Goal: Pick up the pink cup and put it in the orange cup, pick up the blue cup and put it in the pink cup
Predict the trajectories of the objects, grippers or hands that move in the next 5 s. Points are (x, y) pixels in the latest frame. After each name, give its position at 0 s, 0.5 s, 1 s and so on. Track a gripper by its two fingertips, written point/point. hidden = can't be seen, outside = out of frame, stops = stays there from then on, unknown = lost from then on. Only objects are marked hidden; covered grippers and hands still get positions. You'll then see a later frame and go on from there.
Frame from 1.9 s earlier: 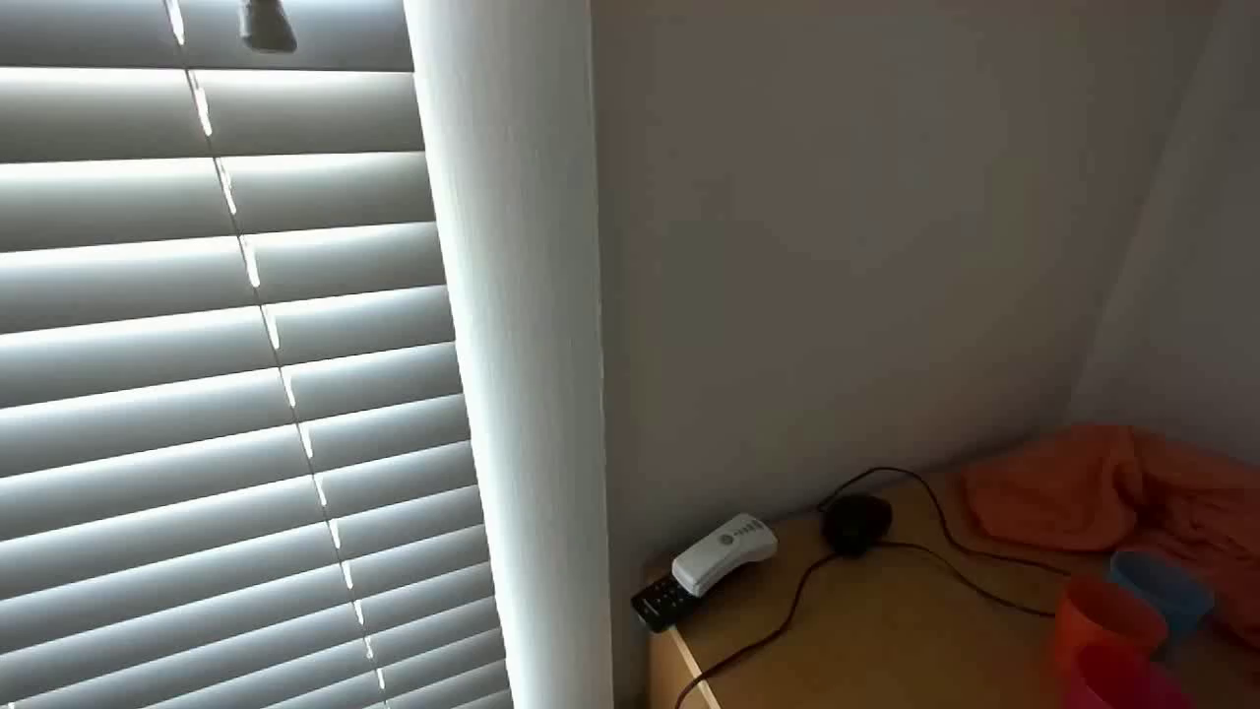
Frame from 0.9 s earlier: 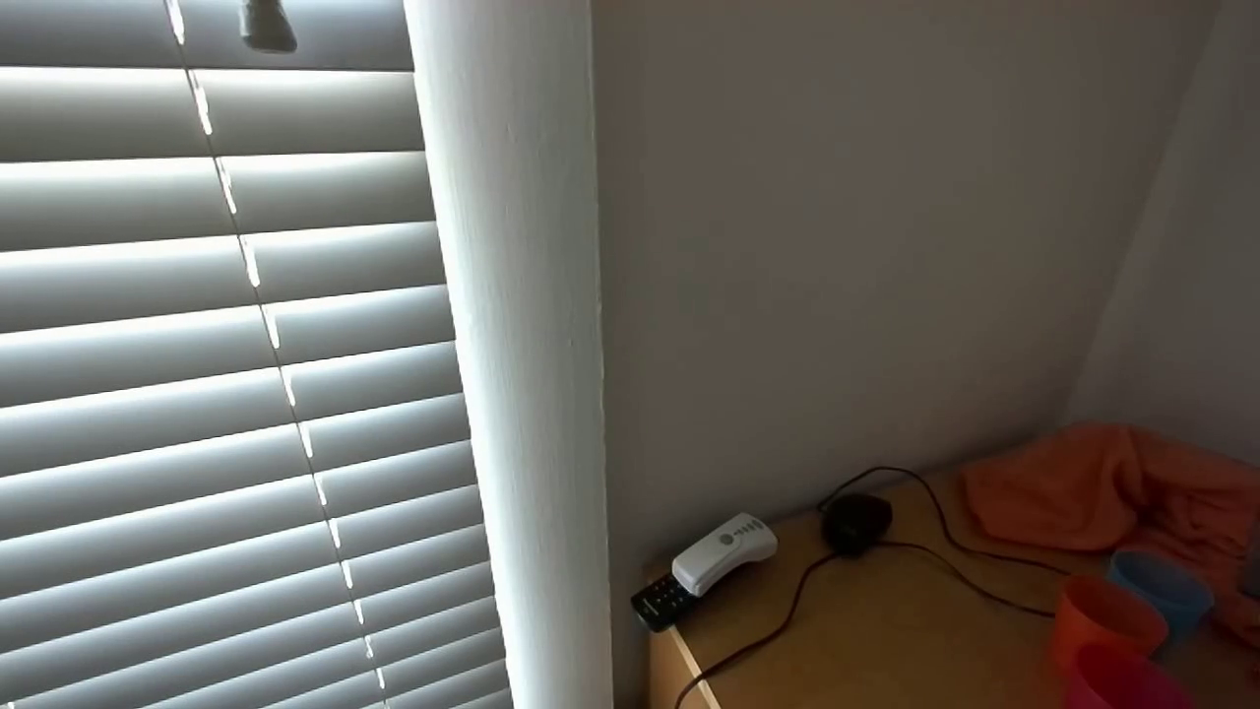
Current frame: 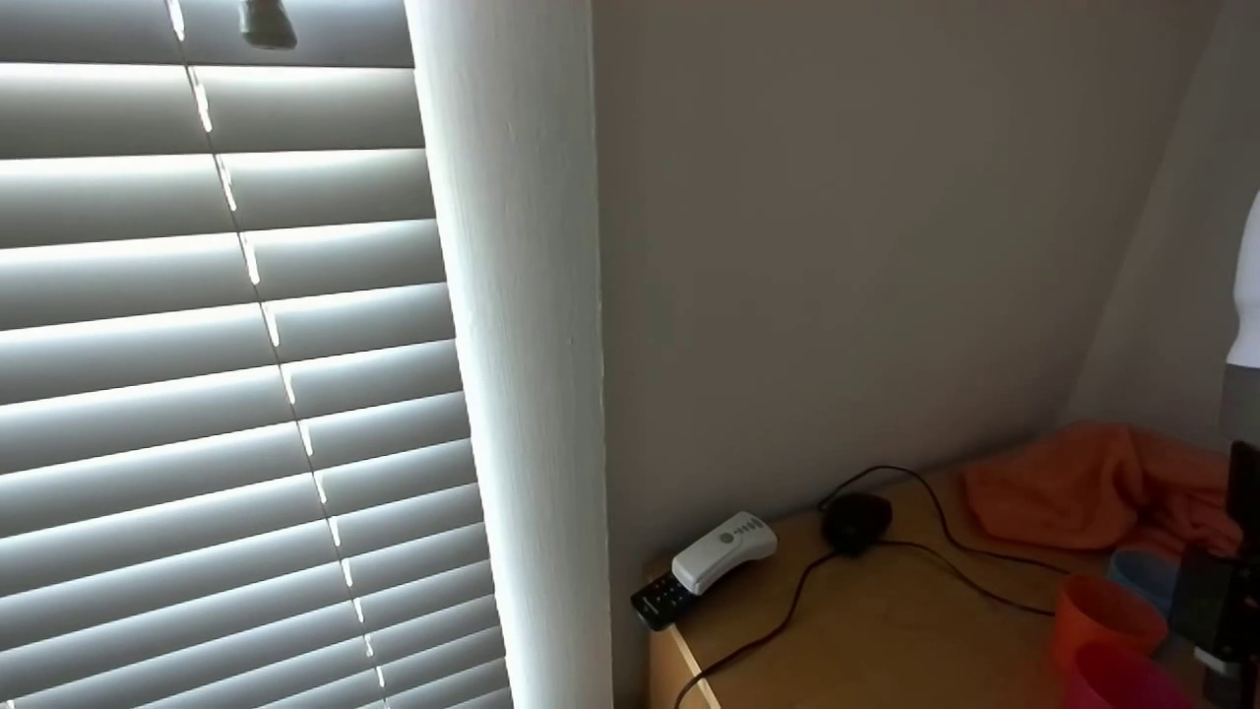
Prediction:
pink cup: (1122, 699) (1122, 699) (1122, 699) (1125, 702) (1136, 697) (1169, 662) (1202, 580) (1207, 563) (1183, 572) (1147, 583) (1138, 600)
black robot gripper: (1221, 703)/(1258, 707) (1111, 705)/(1231, 707) (1032, 672)/(1150, 693) (1064, 692)/(1115, 703) (1091, 690)/(1103, 693) (1126, 632)/(1138, 636) (1170, 546)/(1182, 550) (1172, 532)/(1184, 536) (1143, 544)/(1154, 548) (1103, 557)/(1114, 561) (1091, 580)/(1103, 584)

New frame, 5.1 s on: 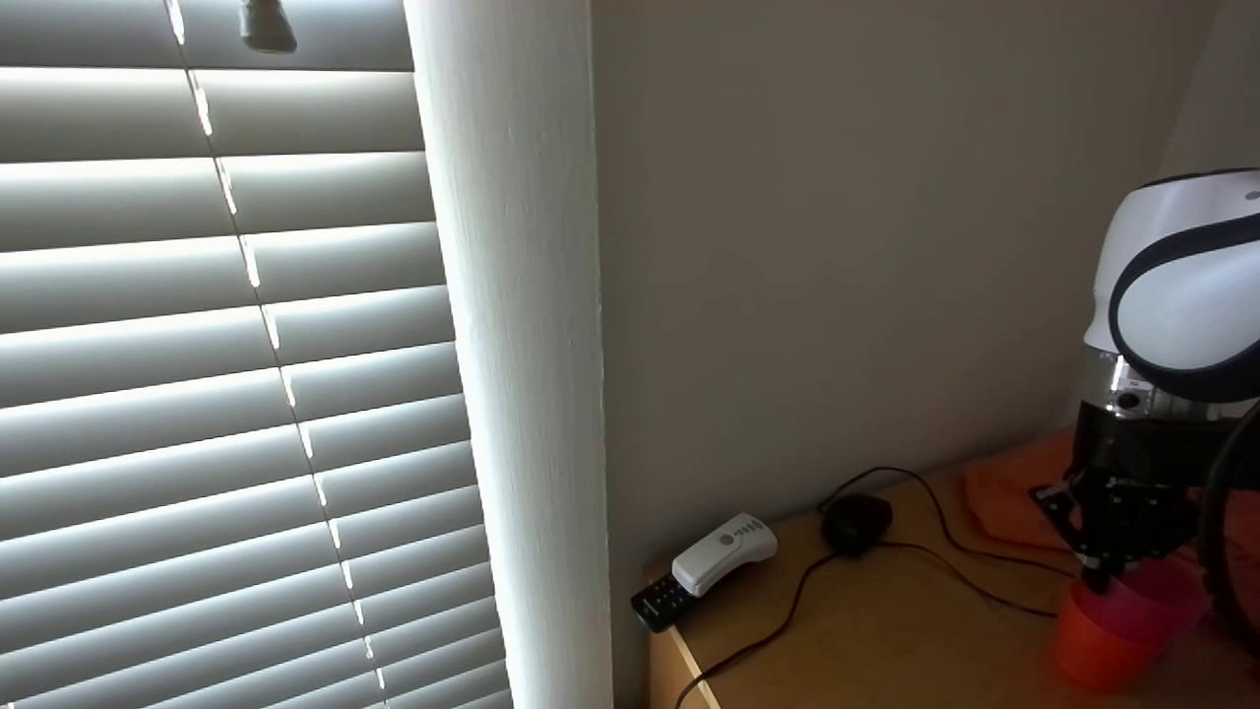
pink cup: (1138, 603) (1119, 625) stops
blue cup: (1154, 601) (1154, 601) (1154, 601) (1154, 601) (1154, 601) (1154, 601) (1158, 603) (1161, 592) (1162, 569) (1163, 545) (1162, 549)
black robot gripper: (1091, 583)/(1102, 587) (1085, 600)/(1108, 604) (1057, 571)/(1141, 579) (1141, 532)/(1241, 544) (1203, 569)/(1258, 597) (1166, 588)/(1254, 624) (1191, 603)/(1226, 630) (1200, 592)/(1216, 601) (1202, 565)/(1215, 573) (1204, 537)/(1216, 545) (1204, 540)/(1217, 547)

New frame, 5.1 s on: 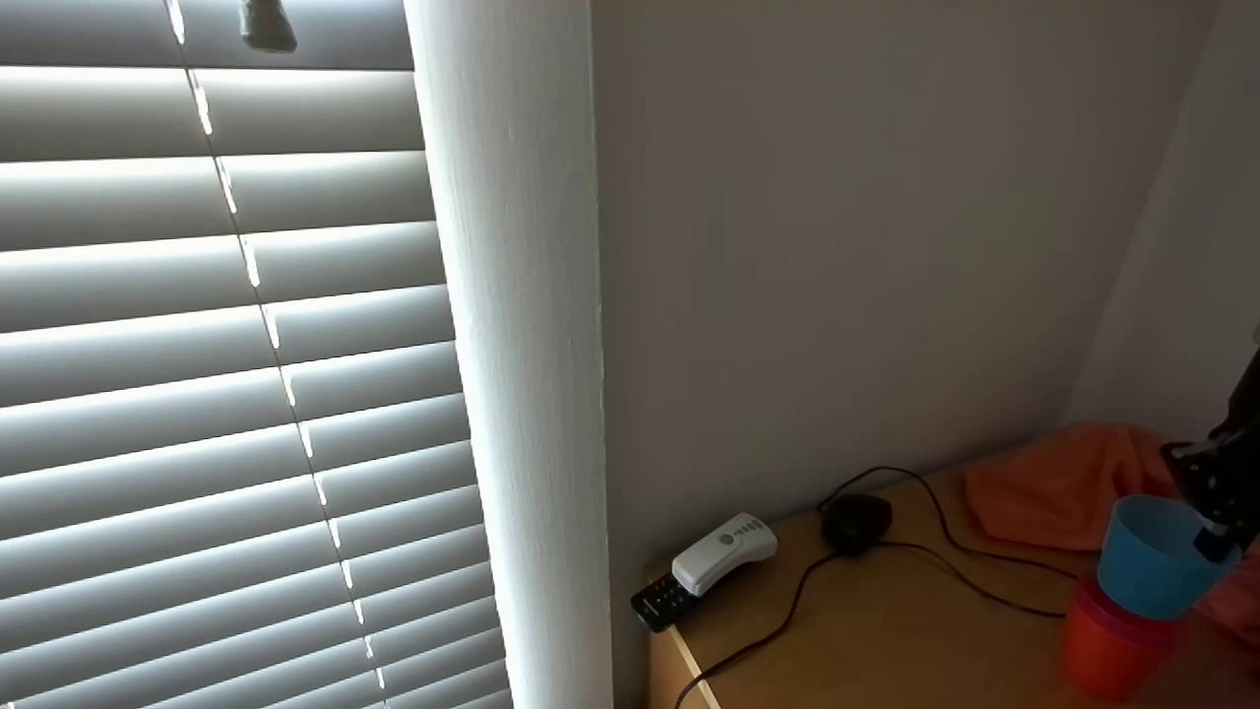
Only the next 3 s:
blue cup: (1162, 557) (1164, 571) (1165, 573) (1128, 613) stops
black robot gripper: (1203, 547)/(1217, 555) (1203, 561)/(1215, 569) (1205, 563)/(1217, 571) (1189, 565)/(1252, 579) (1164, 529)/(1258, 549) (1162, 480)/(1258, 501) (1181, 451)/(1258, 473)

